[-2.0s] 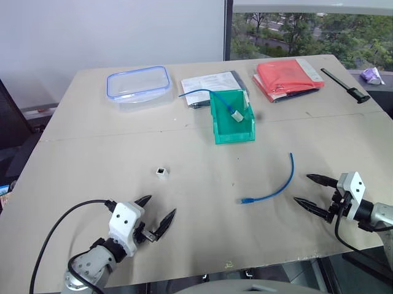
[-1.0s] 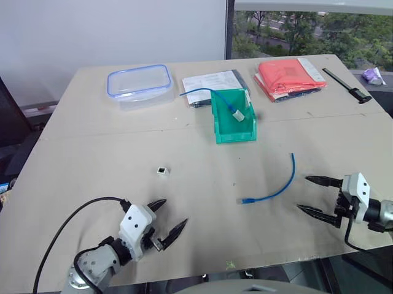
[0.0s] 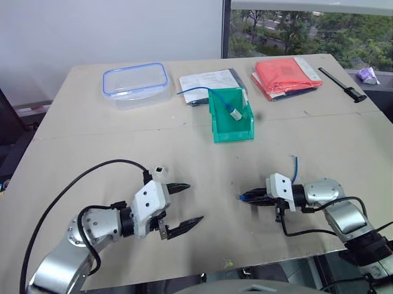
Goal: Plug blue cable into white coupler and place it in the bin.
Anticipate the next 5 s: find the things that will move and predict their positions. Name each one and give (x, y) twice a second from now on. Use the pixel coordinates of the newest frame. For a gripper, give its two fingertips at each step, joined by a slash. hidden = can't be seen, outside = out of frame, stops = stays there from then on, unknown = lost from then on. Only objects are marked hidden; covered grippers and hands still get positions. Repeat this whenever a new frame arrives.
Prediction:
blue ethernet cable: (280, 189) (267, 162) (265, 162) (265, 160) (270, 150) (278, 143) (285, 140) (294, 130) (302, 121) (297, 126) (297, 126)
left gripper: (190, 186)/(204, 216) (200, 172)/(212, 203) (216, 163)/(224, 190) (229, 161)/(234, 182) (239, 159)/(242, 167) (248, 159)/(250, 160) (246, 159)/(249, 162) (205, 156)/(218, 161) (165, 153)/(186, 161) (147, 173)/(176, 176) (145, 170)/(175, 171)
right gripper: (242, 194)/(241, 200) (232, 167)/(232, 173) (261, 169)/(253, 186) (280, 171)/(266, 196) (277, 171)/(263, 194) (266, 161)/(256, 176) (256, 147)/(254, 152) (264, 137)/(261, 141) (271, 127)/(269, 130) (266, 133)/(263, 136) (266, 133)/(263, 135)

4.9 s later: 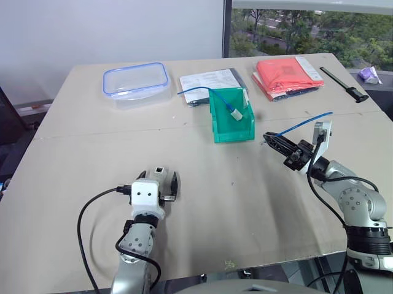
blue ethernet cable: (297, 126) (297, 126) (296, 127) (297, 129) (297, 127) (297, 128) (292, 128) (281, 125) (266, 121) (260, 130) (258, 132)
white coupler: (162, 173) (162, 173) (162, 172) (160, 174) (162, 173) (162, 173) (170, 171) (189, 167) (219, 167) (230, 171) (234, 173)
left gripper: (146, 170)/(175, 171) (143, 170)/(173, 169) (160, 163)/(185, 171) (151, 164)/(177, 171) (143, 169)/(172, 170) (141, 170)/(170, 169) (151, 169)/(177, 169) (182, 164)/(196, 167) (221, 162)/(225, 170) (233, 165)/(238, 175) (239, 167)/(243, 177)
right gripper: (266, 133)/(263, 135) (266, 133)/(263, 136) (265, 134)/(262, 137) (266, 136)/(263, 139) (265, 135)/(262, 138) (265, 136)/(262, 139) (260, 138)/(257, 142) (247, 142)/(244, 147) (233, 149)/(232, 155) (233, 158)/(232, 164) (234, 161)/(233, 168)

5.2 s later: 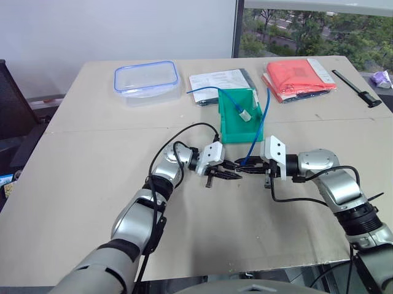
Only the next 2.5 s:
blue ethernet cable: (259, 131) (252, 132) (249, 137) (253, 105) (251, 85) (241, 99)
white coupler: (234, 173) (233, 173) (231, 175) (230, 149) (232, 119) (225, 124)
left gripper: (239, 167)/(243, 177) (237, 167)/(241, 177) (234, 168)/(238, 179) (227, 157)/(232, 174) (196, 125)/(214, 135) (177, 148)/(196, 155)
right gripper: (235, 161)/(234, 168) (232, 162)/(231, 168) (229, 164)/(228, 170) (228, 134)/(227, 140) (247, 96)/(241, 102) (297, 97)/(278, 113)

